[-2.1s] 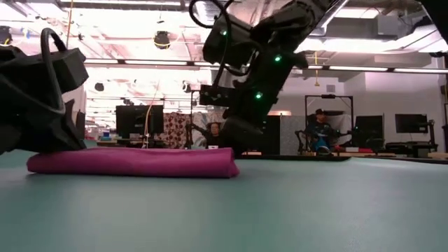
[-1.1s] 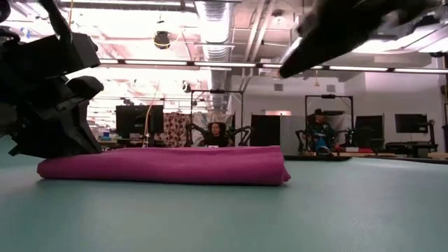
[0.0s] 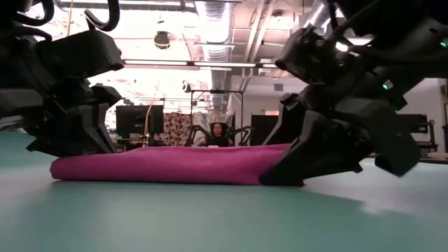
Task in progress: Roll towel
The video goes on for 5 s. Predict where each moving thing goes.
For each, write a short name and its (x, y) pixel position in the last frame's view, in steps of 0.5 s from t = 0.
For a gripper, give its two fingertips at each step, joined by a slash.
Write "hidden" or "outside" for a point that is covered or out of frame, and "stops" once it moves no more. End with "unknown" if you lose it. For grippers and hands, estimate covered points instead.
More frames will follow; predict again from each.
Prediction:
magenta towel: (176, 165) (179, 165) (180, 165) (176, 166) (175, 167) (176, 165) (186, 165) (204, 159) (216, 153) stops
left gripper: (112, 156)/(117, 154) (112, 156)/(117, 154) (112, 156)/(117, 154) (110, 156)/(115, 154) (110, 156)/(115, 154) (109, 157)/(114, 155) (107, 156)/(113, 154) (110, 111)/(115, 108) (101, 88)/(109, 83) (101, 103)/(109, 99) (129, 132)/(137, 129)
right gripper: (260, 181)/(259, 153) (265, 181)/(262, 153) (286, 112)/(265, 104) (267, 164)/(257, 141) (259, 183)/(258, 156) (258, 176)/(267, 158) (278, 175)/(282, 157) (291, 164)/(295, 152) (300, 139)/(305, 133) (289, 144)/(296, 138) (288, 153)/(294, 146)

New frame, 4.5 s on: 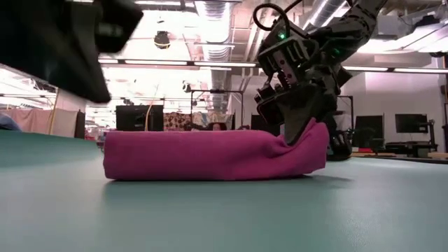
magenta towel: (214, 154) (216, 155) (216, 156) (216, 157) (218, 158) (223, 161) (228, 163) (230, 162) (231, 161) (228, 162) (221, 162)
left gripper: (101, 103)/(109, 99) (129, 132)/(137, 129) (135, 153)/(141, 148) (145, 153)/(151, 148) (153, 151)/(159, 147) (156, 156)/(162, 153) (160, 161)/(165, 159) (162, 163)/(167, 161) (162, 163)/(167, 161) (162, 155)/(166, 153) (161, 135)/(166, 132)
right gripper: (289, 144)/(296, 138) (288, 153)/(294, 146) (283, 152)/(290, 145) (281, 151)/(288, 144) (283, 154)/(289, 147) (285, 159)/(291, 151) (287, 163)/(293, 156) (289, 135)/(291, 130) (286, 121)/(283, 118) (278, 147)/(275, 144) (278, 155)/(275, 153)

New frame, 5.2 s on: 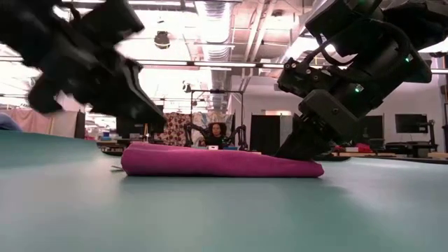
magenta towel: (218, 162) (221, 166) (223, 162) (220, 162) (217, 163) (221, 160) (221, 161) (219, 162) (212, 158) (202, 155) (196, 157)
left gripper: (161, 127)/(165, 123) (162, 160)/(167, 158) (162, 160)/(167, 158) (162, 160)/(167, 158) (162, 160)/(167, 157) (162, 160)/(167, 157) (162, 160)/(167, 158) (162, 161)/(167, 158) (155, 159)/(161, 156) (143, 156)/(150, 153) (123, 122)/(130, 119)
right gripper: (278, 159)/(274, 157) (278, 159)/(274, 157) (283, 74)/(279, 69) (305, 169)/(286, 148) (296, 174)/(281, 155) (293, 163)/(279, 145) (296, 169)/(285, 148) (295, 171)/(295, 151) (293, 158)/(297, 143) (285, 146)/(290, 137) (284, 162)/(289, 154)

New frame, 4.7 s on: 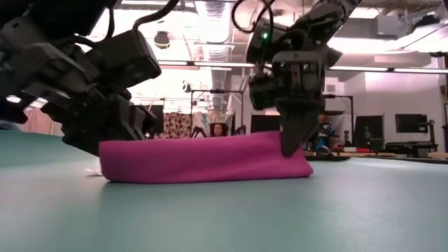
magenta towel: (203, 159) (192, 156) (192, 156) (187, 155) (184, 152) (184, 151) (189, 154) (194, 158) (198, 161) (199, 159) (194, 159)
left gripper: (141, 156)/(149, 153) (111, 99)/(117, 97) (101, 98)/(109, 91) (113, 114)/(120, 109) (115, 122)/(122, 117) (116, 141)/(123, 136) (128, 153)/(134, 148) (138, 155)/(144, 152) (140, 161)/(146, 158) (141, 161)/(146, 158) (142, 149)/(147, 146)
right gripper: (287, 155)/(291, 146) (283, 166)/(288, 159) (282, 166)/(287, 159) (279, 164)/(284, 157) (269, 153)/(275, 147) (263, 144)/(270, 138) (265, 146)/(271, 140) (268, 153)/(273, 147) (270, 161)/(275, 155) (268, 154)/(272, 148) (245, 135)/(245, 131)

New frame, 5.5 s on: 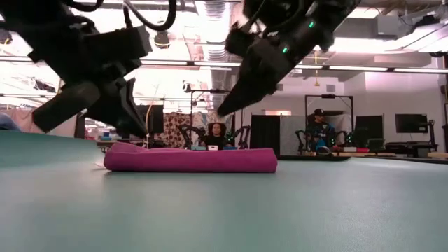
magenta towel: (190, 160) (188, 160) (180, 161) (189, 159) stops
left gripper: (143, 138)/(147, 134) (141, 130)/(146, 125) (138, 154)/(143, 151) (142, 157)/(146, 155) (146, 156)/(150, 154) (149, 147)/(153, 144) (159, 121)/(164, 118) (165, 106)/(169, 102) (165, 130)/(169, 127) (163, 149)/(167, 145) (161, 152)/(165, 149)
right gripper: (221, 116)/(218, 113) (221, 162)/(218, 160) (209, 161)/(206, 159) (205, 130)/(202, 127) (232, 143)/(226, 141) (228, 137)/(222, 134) (226, 136)/(219, 133) (220, 123)/(216, 119) (218, 139)/(215, 136) (223, 151)/(220, 147) (230, 142)/(226, 136)

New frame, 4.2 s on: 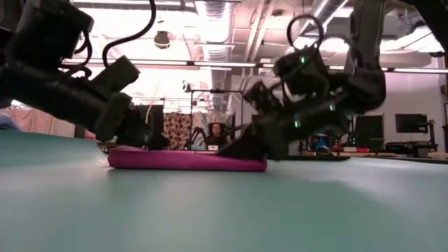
magenta towel: (187, 160) (188, 161) (189, 161) (190, 161) (191, 161) (191, 162) (197, 161) (225, 156) (238, 152) (246, 148) (262, 153)
left gripper: (165, 146)/(169, 143) (162, 150)/(167, 147) (160, 154)/(165, 151) (158, 157)/(162, 155) (159, 157)/(164, 154) (160, 156)/(165, 153) (160, 151)/(166, 147) (160, 124)/(165, 120) (171, 121)/(175, 117) (185, 161)/(180, 153) (198, 153)/(198, 145)
right gripper: (219, 156)/(216, 153) (226, 147)/(223, 143) (233, 138)/(229, 132) (239, 129)/(235, 121) (241, 142)/(239, 133) (242, 156)/(244, 146) (248, 164)/(252, 154) (271, 153)/(274, 145) (274, 144)/(279, 137) (278, 137)/(284, 131) (302, 144)/(308, 136)

